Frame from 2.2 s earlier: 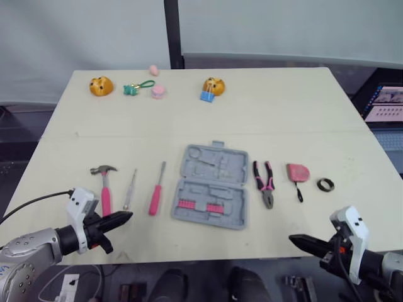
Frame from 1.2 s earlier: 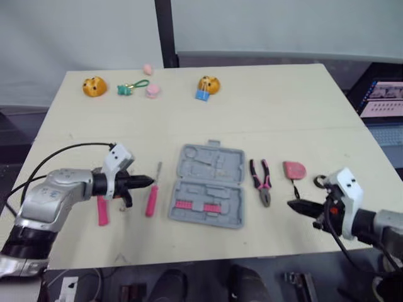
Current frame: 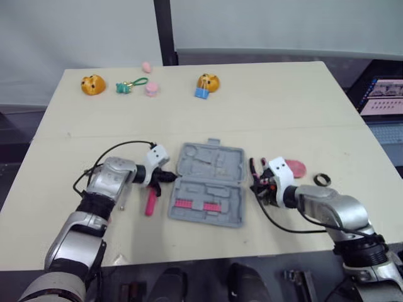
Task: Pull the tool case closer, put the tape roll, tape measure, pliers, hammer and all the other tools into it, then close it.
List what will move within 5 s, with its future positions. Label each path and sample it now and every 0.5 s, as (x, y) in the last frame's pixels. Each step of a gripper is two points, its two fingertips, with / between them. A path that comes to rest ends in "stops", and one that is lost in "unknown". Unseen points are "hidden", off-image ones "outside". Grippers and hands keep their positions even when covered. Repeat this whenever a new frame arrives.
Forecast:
grey plastic tool case: (209, 184) (209, 184) (209, 189) (207, 200) (207, 213) (207, 222) (208, 226) stops
left gripper: (178, 176)/(178, 178) (182, 176)/(182, 178) (181, 182)/(180, 183) (178, 196)/(177, 197) (176, 208)/(175, 209) (176, 216)/(175, 217) (175, 220)/(174, 221) (175, 220)/(174, 222) (165, 220)/(164, 221) (143, 218)/(143, 219) (122, 227)/(122, 228)
right gripper: (250, 188)/(250, 186) (239, 184)/(239, 183) (238, 187)/(238, 186) (236, 197)/(236, 195) (237, 207)/(237, 206) (239, 216)/(239, 214) (240, 219)/(240, 218) (240, 219)/(240, 218) (247, 221)/(247, 219) (266, 226)/(266, 224) (283, 235)/(283, 234)

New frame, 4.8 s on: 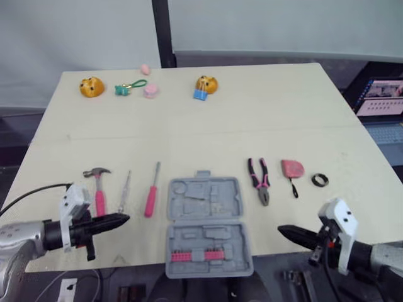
left gripper: (130, 216)/(130, 218) (110, 242)/(110, 244) (106, 235)/(119, 260) (110, 235)/(123, 260) (137, 216)/(146, 247) (169, 193)/(173, 231) (178, 193)/(184, 230) (185, 193)/(191, 230) (189, 193)/(198, 229) (191, 194)/(202, 230) (191, 197)/(203, 231)
right gripper: (278, 228)/(278, 226) (292, 246)/(292, 244) (286, 261)/(302, 240) (287, 258)/(303, 237) (294, 242)/(314, 224) (303, 223)/(329, 209) (322, 210)/(339, 192) (332, 197)/(342, 175) (330, 189)/(336, 166) (323, 184)/(328, 161) (315, 185)/(322, 164)

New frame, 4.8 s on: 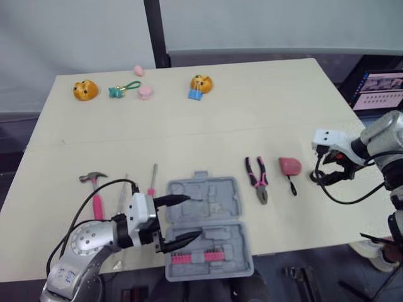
black tape roll: (317, 176) (317, 176) (317, 176) (317, 176) (317, 175) (317, 173) (296, 167) (266, 168) (237, 172) (208, 175) (186, 179)
left gripper: (191, 198)/(203, 232) (191, 196)/(203, 231) (190, 198)/(204, 233) (189, 197)/(203, 231) (188, 196)/(201, 229) (188, 193)/(201, 227) (166, 186)/(176, 216) (147, 183)/(155, 212) (135, 186)/(143, 216) (121, 190)/(130, 220) (112, 196)/(123, 223)
right gripper: (317, 184)/(322, 163) (314, 186)/(322, 165) (312, 186)/(321, 167) (308, 189)/(316, 171) (306, 190)/(313, 174) (311, 181)/(314, 173) (292, 172)/(294, 168) (261, 175)/(264, 171) (232, 180)/(235, 175) (204, 181)/(206, 177) (181, 185)/(183, 181)

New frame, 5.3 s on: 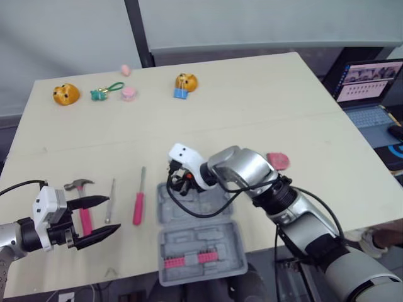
black tape roll: (176, 182) (167, 186) (164, 192) (163, 192) (164, 192) (164, 192) (163, 193) (164, 193) (164, 193) (166, 192) (167, 191)
right gripper: (171, 188)/(174, 184) (162, 191)/(165, 187) (160, 197)/(163, 193) (159, 198)/(161, 193) (158, 197)/(161, 191) (158, 197)/(161, 189) (163, 188)/(167, 176) (157, 193)/(162, 180) (159, 196)/(162, 187) (162, 193)/(166, 183) (167, 189)/(173, 177)

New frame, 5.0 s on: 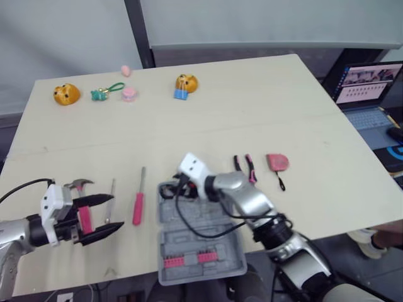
black tape roll: (167, 191) (170, 191) (173, 190) stops
pink tape measure: (278, 162) (280, 164) (283, 165) (286, 169) (283, 167) (283, 167) (283, 166) (282, 166) (282, 166) (283, 167) (282, 174)
left gripper: (115, 196)/(125, 222) (118, 199)/(127, 225) (122, 202)/(130, 228) (110, 238)/(117, 269) (141, 208)/(144, 244) (151, 203)/(155, 238) (162, 197)/(166, 232) (163, 197)/(169, 231) stops
right gripper: (167, 189)/(173, 177) (222, 217)/(228, 204) (276, 245)/(283, 232) (288, 240)/(297, 229) (307, 225)/(319, 218) (294, 209)/(310, 203) (280, 193)/(302, 187) (272, 184)/(293, 179) (273, 182)/(287, 179) (277, 185)/(281, 182) (277, 194)/(280, 191)

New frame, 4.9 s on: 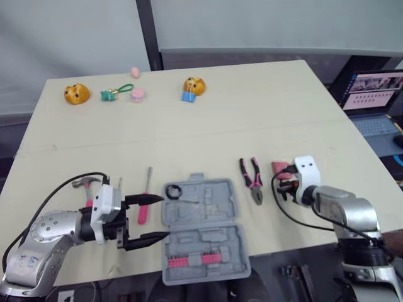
pink tape measure: (283, 171) (281, 186) (282, 202) (283, 214) (284, 217) (285, 218) (286, 219) (287, 219) (285, 218) stops
left gripper: (164, 199)/(171, 233) (167, 201)/(171, 235) (167, 204)/(169, 239) (168, 207)/(170, 242) (168, 207)/(169, 243) (168, 207)/(168, 243) (167, 206)/(167, 242) (165, 208)/(164, 244) (162, 213)/(161, 252) stops
right gripper: (276, 190)/(280, 187) (277, 208)/(280, 206) (280, 227)/(282, 224) (281, 240)/(284, 234) (289, 243)/(294, 232) (301, 241)/(310, 224) (311, 239)/(321, 214) (308, 233)/(308, 201) (297, 235)/(291, 204) (291, 230)/(283, 201) (287, 231)/(279, 202)

